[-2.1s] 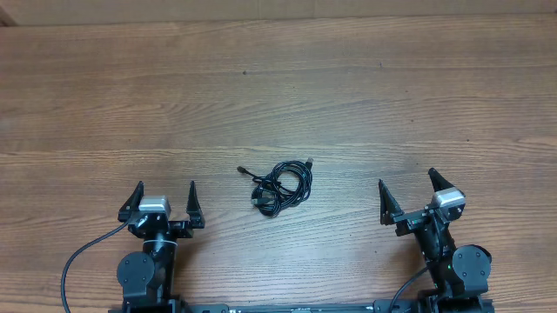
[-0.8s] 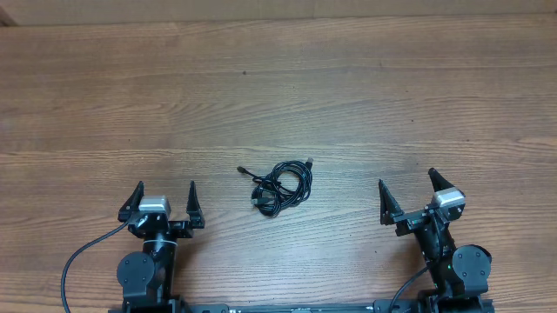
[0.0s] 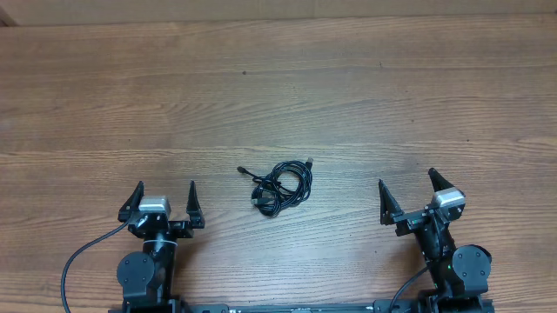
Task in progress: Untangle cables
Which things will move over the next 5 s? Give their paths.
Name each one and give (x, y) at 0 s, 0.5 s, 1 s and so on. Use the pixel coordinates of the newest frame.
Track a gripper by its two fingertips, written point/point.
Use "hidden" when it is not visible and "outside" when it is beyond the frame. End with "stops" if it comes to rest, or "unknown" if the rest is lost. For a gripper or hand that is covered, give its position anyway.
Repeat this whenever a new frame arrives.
robot's left gripper: (144, 184)/(192, 183) (144, 184)/(192, 183) (145, 185)/(192, 183) (145, 190)/(192, 189) (147, 185)/(193, 183) (154, 178)/(197, 175) (158, 180)/(200, 176) (171, 177)/(211, 177) (185, 172)/(224, 178) stops

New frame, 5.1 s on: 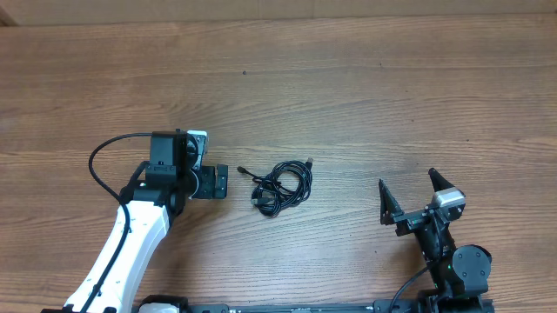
robot's left gripper: (185, 172)/(225, 176) (190, 172)/(229, 175) (198, 171)/(236, 177) (200, 172)/(237, 178) (200, 173)/(237, 179) (201, 172)/(238, 178) (210, 170)/(246, 178) (210, 170)/(246, 178) (210, 170)/(246, 178) (211, 173)/(246, 180) (212, 177)/(247, 183)

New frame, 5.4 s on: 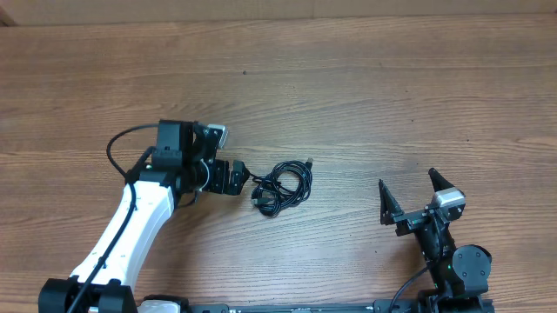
robot's left gripper: (213, 167)/(248, 174) (224, 160)/(261, 173) (220, 177)/(259, 181) (220, 185)/(258, 178) (222, 182)/(259, 170) (224, 176)/(260, 160) (224, 176)/(259, 158) (201, 177)/(234, 155) stops
robot's right gripper: (383, 183)/(428, 171) (383, 183)/(428, 171) (383, 183)/(428, 171) (383, 183)/(428, 171) (385, 181)/(430, 169) (388, 188)/(428, 180) (382, 169)/(421, 170) (349, 147)/(380, 147) (313, 180)/(329, 162) (290, 190)/(298, 174) (278, 200)/(279, 180)

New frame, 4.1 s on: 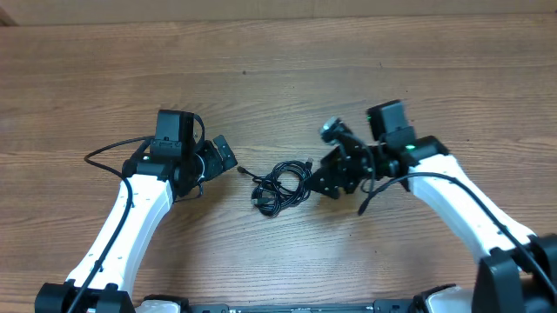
robot's right gripper: (305, 185)/(319, 166) (288, 192)/(295, 176) (277, 199)/(278, 177) (280, 195)/(281, 180) (280, 180)/(280, 180) (279, 191)/(281, 169) (270, 200)/(271, 184) (271, 193)/(272, 177) (273, 194)/(275, 173) (273, 181)/(276, 164) (279, 179)/(281, 166)

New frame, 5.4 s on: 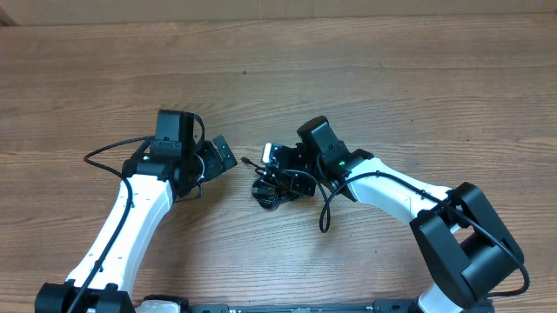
tangled black cable bundle: (278, 183) (278, 183) (278, 183) (278, 183) (277, 184) (276, 184) (274, 182) (269, 177) (260, 183) (274, 174) (271, 179)
robot's left gripper: (197, 176)/(231, 155) (197, 174)/(231, 153) (197, 174)/(231, 153) (197, 174)/(231, 153) (197, 174)/(231, 153) (197, 174)/(231, 153) (197, 175)/(232, 154) (211, 172)/(239, 161) (229, 163)/(262, 160) (239, 151)/(266, 153) (239, 153)/(266, 155)
robot's right gripper: (278, 176)/(279, 171) (277, 176)/(277, 175) (277, 177)/(278, 173) (277, 177)/(278, 173) (276, 180)/(277, 176) (276, 178)/(276, 178) (277, 172)/(277, 172) (278, 164)/(278, 164) (267, 169)/(267, 169) (270, 160)/(270, 160) (265, 163)/(265, 163)

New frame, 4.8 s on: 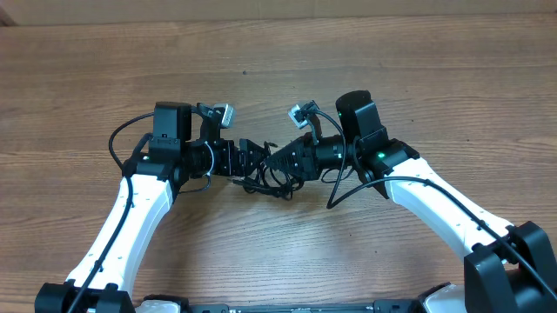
tangled black cable bundle: (270, 177) (272, 181) (272, 183) (289, 177) (286, 166) (289, 168) (279, 179) (277, 181) (291, 186) (278, 196) (278, 184)
robot's left gripper: (239, 152)/(266, 154) (238, 154)/(266, 155) (238, 155)/(268, 154) (253, 155)/(277, 164) (257, 153)/(279, 166) (256, 149)/(278, 161) (254, 142)/(273, 157) (256, 144)/(274, 160) (260, 141)/(281, 161) (254, 144)/(283, 157) (243, 154)/(276, 162)
robot's right gripper: (268, 162)/(268, 162) (264, 166)/(265, 166) (264, 168)/(264, 168) (272, 160)/(272, 160) (272, 163)/(272, 163) (274, 168)/(274, 168) (274, 169)/(274, 169) (274, 168)/(274, 168) (272, 171)/(272, 171) (269, 174)/(269, 174) (266, 160)/(266, 160)

